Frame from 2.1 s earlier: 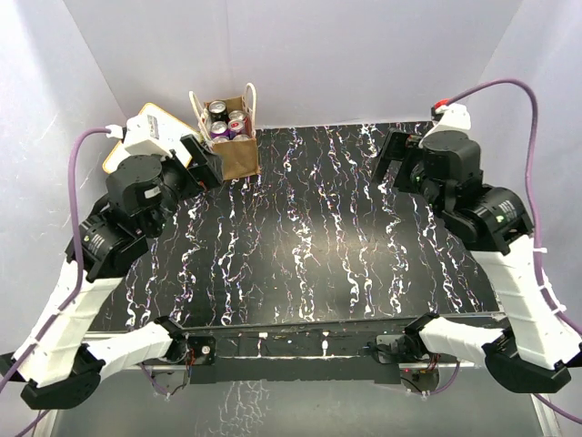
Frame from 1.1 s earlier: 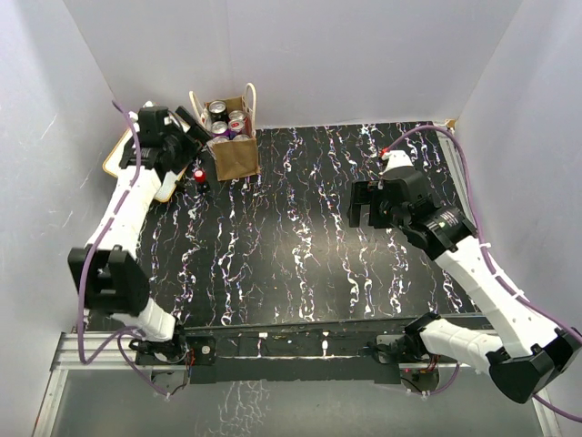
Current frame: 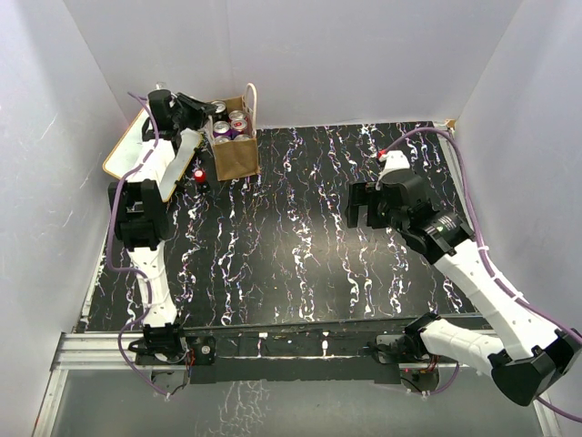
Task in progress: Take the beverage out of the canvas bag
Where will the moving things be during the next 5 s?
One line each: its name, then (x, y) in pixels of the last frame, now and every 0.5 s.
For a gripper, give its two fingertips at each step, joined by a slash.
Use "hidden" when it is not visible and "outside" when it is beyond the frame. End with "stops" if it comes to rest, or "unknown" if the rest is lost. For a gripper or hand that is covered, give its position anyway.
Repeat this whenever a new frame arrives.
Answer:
brown canvas bag: (233, 142) (239, 144) (270, 149) (281, 182) (290, 216) (287, 228) (282, 237) (277, 241) stops
slim blue and silver can: (239, 135) (245, 134) hidden hidden (298, 207) (293, 216) (287, 223) (283, 225) (283, 225) (283, 222) (285, 209)
black and yellow can: (220, 117) (222, 117) hidden hidden (266, 201) (262, 209) (257, 216) stops
red cola can: (238, 124) (240, 124) hidden hidden (284, 197) (280, 207) (277, 214) hidden hidden hidden (274, 219)
purple can: (223, 136) hidden hidden hidden (281, 220) (275, 229) (268, 237) (264, 239) stops
purple can: (225, 148) (232, 150) hidden hidden (297, 233) (290, 243) (283, 252) (278, 255) stops
silver-topped can: (243, 147) (249, 146) hidden hidden hidden hidden (303, 240) (298, 243) stops
robot's left gripper: (216, 108)/(217, 106) (246, 123)/(246, 121) (293, 142)/(294, 140) (307, 184)/(308, 182) (277, 234)/(279, 232) (255, 255)/(256, 253) (237, 254)/(238, 252) (237, 261)/(238, 260) (241, 263)/(243, 262) (244, 261)/(245, 260) (247, 260)/(249, 259)
robot's right gripper: (347, 211)/(382, 208) (342, 212)/(377, 209) (341, 211)/(376, 208) (340, 212)/(374, 208) (305, 232)/(330, 218) (280, 238)/(307, 225) (276, 221)/(302, 210) (278, 228)/(299, 219) (277, 230)/(296, 221) (277, 227)/(293, 219) (279, 200)/(297, 191)

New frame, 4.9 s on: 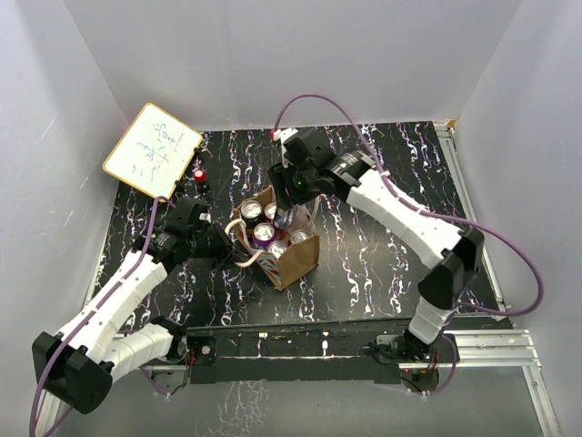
slim blue and silver can: (285, 213) (290, 181) hidden hidden (361, 180) (363, 177) stops
robot's right gripper: (279, 204)/(297, 196) (289, 174)/(310, 167) (348, 135)/(374, 131) (364, 187)/(384, 186) (354, 175)/(373, 176) (358, 169)/(376, 172) (355, 167)/(384, 172) (353, 176)/(385, 181) (337, 189)/(366, 190) (252, 223)/(275, 205) (252, 229)/(275, 211)

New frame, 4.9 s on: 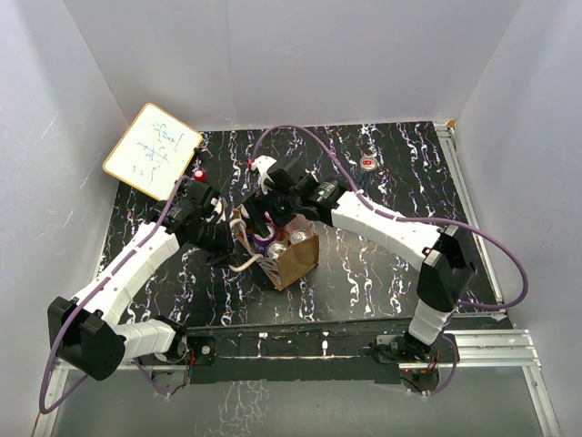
black and yellow can: (253, 218) (253, 218) hidden hidden hidden hidden hidden (247, 213) (251, 202) (266, 188) (305, 202)
robot's right gripper: (254, 230)/(277, 212) (245, 227)/(262, 207) (241, 226)/(258, 205) (238, 225)/(255, 204) (237, 226)/(255, 205) (236, 226)/(255, 205) (240, 221)/(254, 207) (240, 218)/(255, 206) (243, 203)/(261, 192) (259, 181)/(280, 171) (301, 200)/(322, 190)

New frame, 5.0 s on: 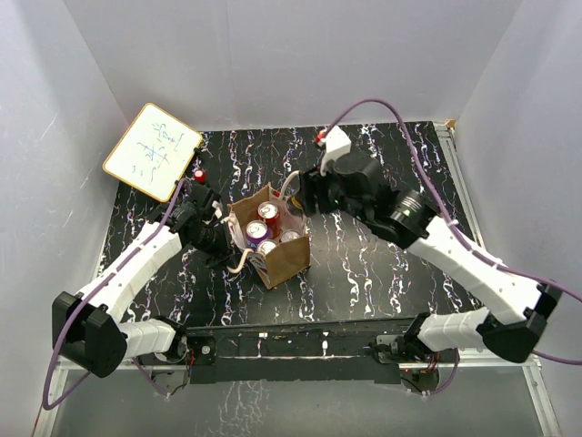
black and yellow can: (303, 198) (339, 249) hidden hidden (369, 197) (366, 188) (366, 185) stops
robot's right gripper: (297, 194)/(319, 185) (337, 242)/(357, 232) (354, 239)/(378, 238) (380, 204)/(401, 209) (370, 194)/(390, 198) (363, 185)/(382, 188) (356, 182)/(386, 188) (356, 177)/(389, 182) (333, 177)/(363, 177) (252, 202)/(284, 197) (250, 209)/(284, 212)

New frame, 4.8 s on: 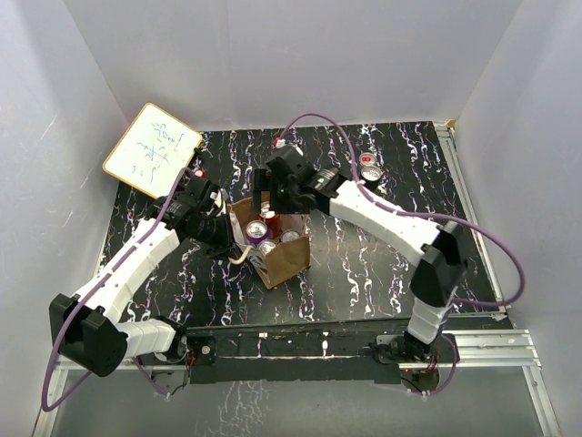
brown canvas bag: (270, 239) (270, 239) (270, 239) (270, 239) (270, 239) (271, 240) (273, 237) (284, 242) (291, 245) stops
red cola can: (269, 218) (269, 218) (269, 218) (269, 218) (268, 214) (264, 210) (266, 206) (276, 209) (275, 218) (269, 229) (271, 234)
purple can: (257, 237) (257, 237) (257, 237) (257, 237) (257, 237) (258, 237) (261, 233) (266, 235) (273, 237) (279, 237) hidden
purple can: (268, 253) (268, 253) (268, 253) (268, 253) (268, 253) (268, 253) (272, 248) (279, 249) (283, 251) stops
silver-topped can: (290, 243) (290, 243) (290, 243) (290, 243) (290, 243) (291, 244) (294, 242) (302, 250) (307, 254) stops
robot's left gripper: (240, 258)/(242, 258) (240, 259)/(242, 258) (241, 261)/(243, 260) (241, 263)/(243, 262) (241, 264)/(243, 263) (241, 264)/(243, 263) (241, 264)/(243, 263) (246, 249)/(248, 248) stops
robot's right gripper: (252, 210)/(285, 211) (257, 211)/(289, 217) (254, 216)/(285, 221) (259, 218)/(282, 221) (259, 215)/(282, 219) (254, 199)/(280, 201) (256, 200)/(281, 198) (275, 201)/(299, 200) (265, 211)/(287, 219) (258, 218)/(277, 230) (262, 222)/(280, 237)

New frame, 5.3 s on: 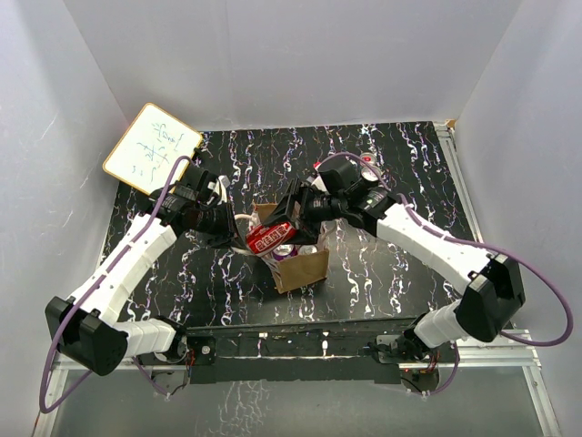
red cola can: (271, 237) (269, 240) (267, 229) (273, 198) (338, 166) (372, 212) (379, 219) (373, 220) (367, 213) stops
robot's right gripper: (263, 224)/(280, 240) (263, 229)/(276, 249) (259, 216)/(269, 240) (266, 194)/(272, 218) (332, 143)/(343, 162) (366, 209)/(386, 220) (372, 211)/(394, 218) (365, 215)/(388, 220) (360, 209)/(383, 212) (358, 199)/(387, 202) (369, 192)/(403, 198)

